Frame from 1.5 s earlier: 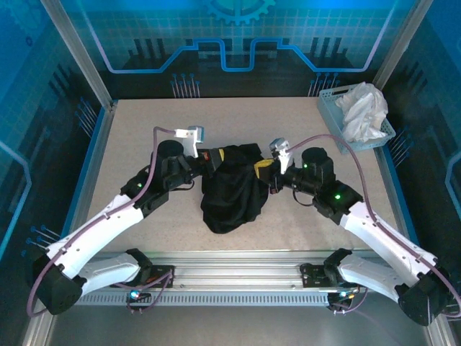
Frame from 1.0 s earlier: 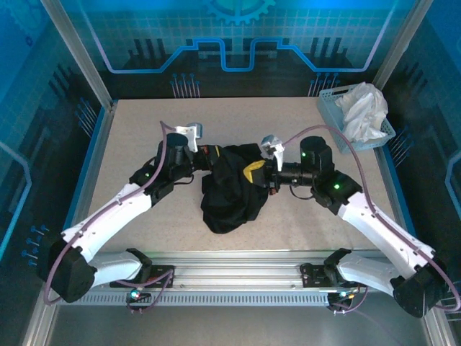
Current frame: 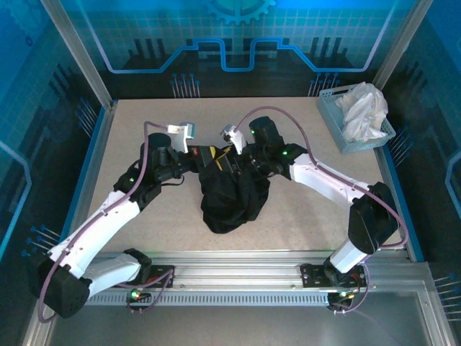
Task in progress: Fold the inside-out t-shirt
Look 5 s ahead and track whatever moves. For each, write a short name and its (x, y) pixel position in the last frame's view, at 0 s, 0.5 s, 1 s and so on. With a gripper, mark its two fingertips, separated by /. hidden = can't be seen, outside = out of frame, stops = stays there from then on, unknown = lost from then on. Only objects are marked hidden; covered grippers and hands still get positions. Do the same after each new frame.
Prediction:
robot's left gripper: (213, 149)/(214, 149) (187, 156)/(197, 155) (192, 183)/(203, 178) (198, 175)/(205, 169) (194, 171)/(202, 165) (196, 167)/(200, 165) (197, 172)/(200, 169) (202, 172)/(203, 171) (211, 163)/(211, 163) (211, 166)/(212, 166) (184, 174)/(190, 171)
robot's right gripper: (217, 162)/(218, 159) (212, 163)/(212, 163) (213, 159)/(213, 159) (213, 159)/(214, 158) (211, 161)/(211, 161) (209, 164)/(209, 164) (213, 162)/(213, 161) (213, 161)/(213, 161) (235, 177)/(239, 175) (240, 178)/(248, 171) (212, 163)/(221, 156)

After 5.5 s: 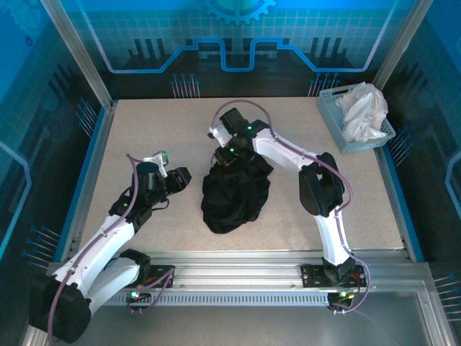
robot's left gripper: (182, 174)/(189, 171) (216, 184)/(226, 183) (226, 166)/(226, 166) (201, 157)/(201, 157) (193, 178)/(202, 176) (208, 181)/(215, 180) (213, 172)/(221, 171) (218, 172)/(220, 171) (197, 156)/(197, 156) (198, 162)/(198, 162) (204, 161)/(209, 162)
robot's right gripper: (219, 160)/(220, 160) (231, 141)/(231, 141) (245, 147)/(245, 147) (237, 163)/(237, 163) (241, 154)/(241, 154) (240, 153)/(240, 153) (238, 148)/(238, 148) (239, 146)/(239, 146) (228, 153)/(228, 153) (235, 148)/(235, 148) (236, 135)/(236, 135)

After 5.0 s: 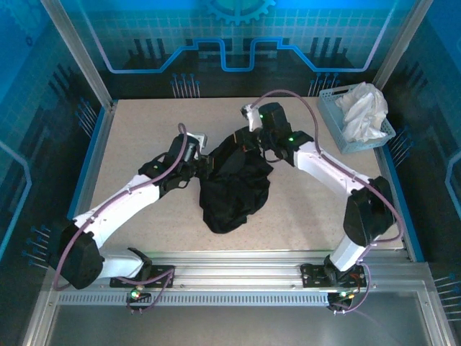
robot's left gripper: (204, 161)/(209, 162) (204, 170)/(212, 171) (209, 169)/(221, 172) (215, 160)/(228, 164) (216, 158)/(226, 161) (216, 161)/(220, 162) (213, 157)/(216, 158) (211, 158)/(214, 158) (207, 156)/(207, 156) (180, 156)/(180, 156) (176, 154)/(176, 154)
robot's right gripper: (236, 135)/(236, 135) (230, 128)/(230, 128) (229, 121)/(229, 121) (228, 121)/(228, 121) (227, 119)/(227, 119) (227, 119)/(227, 119) (226, 118)/(226, 118) (226, 119)/(226, 119) (221, 123)/(221, 123) (241, 145)/(253, 140) (245, 159)/(251, 156)

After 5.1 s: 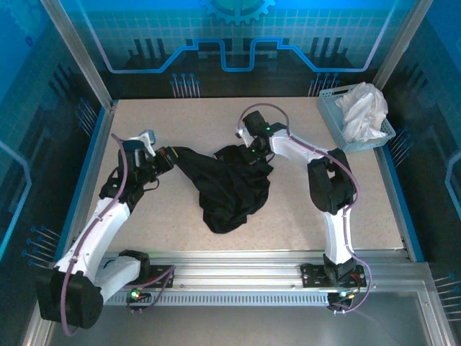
black t-shirt: (227, 182) (230, 138) (229, 146) (228, 154) (225, 161) (218, 166) (213, 169) (214, 169) (214, 169) (216, 162) (219, 152)
robot's left gripper: (174, 152)/(174, 152) (112, 89)/(112, 89) (120, 89)/(121, 89) (140, 119)/(141, 119) (121, 108)/(121, 108) (123, 119)/(124, 119) (126, 124)/(126, 124) (127, 125)/(127, 124) (127, 126)/(127, 125) (127, 126)/(127, 125) (82, 103)/(83, 103)
robot's right gripper: (249, 157)/(250, 157) (327, 85)/(328, 85) (319, 102)/(319, 102) (298, 140)/(298, 140) (319, 127)/(319, 127) (280, 139)/(281, 139) (268, 146)/(275, 146) (276, 160)/(284, 159) (276, 165)/(279, 165) (278, 152)/(278, 152) (343, 132)/(343, 132)

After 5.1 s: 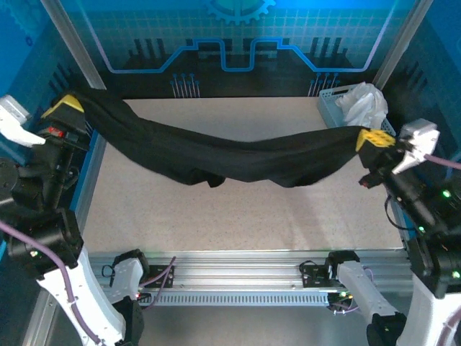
black t-shirt: (220, 150) (222, 165) (210, 122) (209, 128) (211, 148) (211, 162) (208, 167) stops
robot's left gripper: (70, 95)/(70, 95) (110, 67)/(111, 66) (46, 48)/(46, 48) (15, 29)/(15, 28) (134, 32)/(134, 32) (155, 81)/(167, 75) (202, 145)/(214, 140) (256, 190)/(266, 198) (279, 202)/(284, 215) (277, 197)/(277, 197) (276, 194)/(276, 194)
robot's right gripper: (363, 130)/(363, 130) (329, 96)/(329, 96) (377, 92)/(377, 92) (405, 94)/(405, 94) (324, 66)/(324, 66) (290, 93)/(298, 92) (295, 185)/(305, 185) (299, 195)/(300, 195) (299, 179)/(299, 179) (292, 162)/(295, 163) (285, 180)/(299, 179)

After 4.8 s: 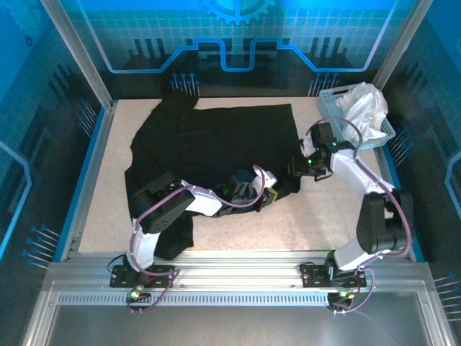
robot's left gripper: (276, 194)/(276, 195) (277, 193)/(277, 193) (276, 194)/(276, 194) (276, 194)/(276, 194) (276, 194)/(276, 194) (277, 193)/(277, 193) (276, 192)/(278, 194) (271, 186)/(277, 192) stops
robot's right gripper: (292, 170)/(302, 171) (285, 187)/(298, 185) (298, 180)/(304, 179) (287, 188)/(295, 189) (300, 178)/(300, 178) (293, 174)/(293, 174) (300, 179)/(300, 179) (299, 177)/(299, 177) (296, 174)/(301, 177) (294, 180)/(304, 181) (297, 182)/(301, 182)

